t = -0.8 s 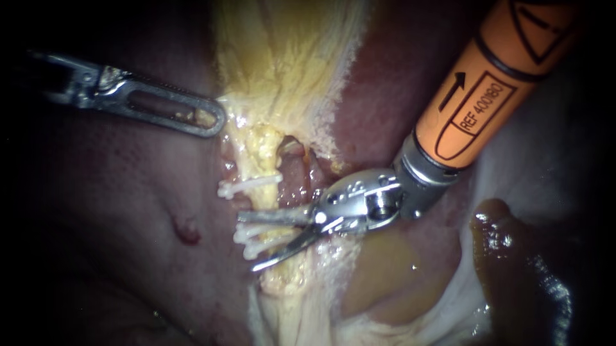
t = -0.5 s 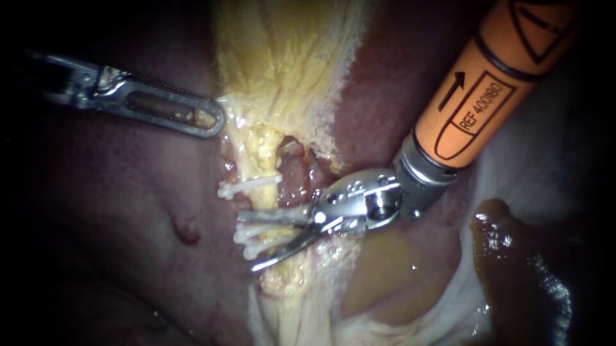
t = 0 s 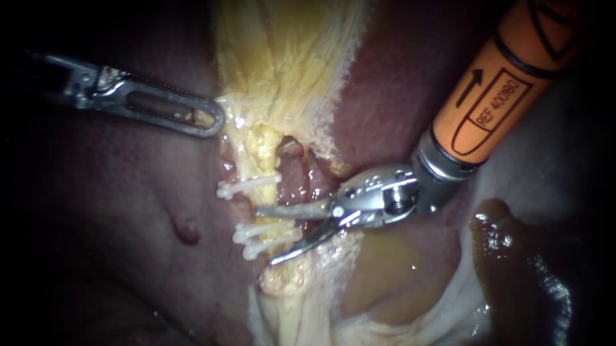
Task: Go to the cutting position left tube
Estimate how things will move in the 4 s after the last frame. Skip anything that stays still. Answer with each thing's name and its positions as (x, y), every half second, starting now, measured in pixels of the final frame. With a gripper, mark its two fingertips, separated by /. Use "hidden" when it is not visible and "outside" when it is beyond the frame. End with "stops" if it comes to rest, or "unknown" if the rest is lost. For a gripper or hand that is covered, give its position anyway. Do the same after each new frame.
right gripper (scissors): (256, 210)/(269, 264) (286, 206)/(299, 257) (282, 199)/(284, 251) (279, 193)/(270, 246) (259, 196)/(253, 248) (234, 202)/(236, 251) (210, 208)/(218, 255) (203, 207)/(212, 255) (200, 204)/(210, 254)

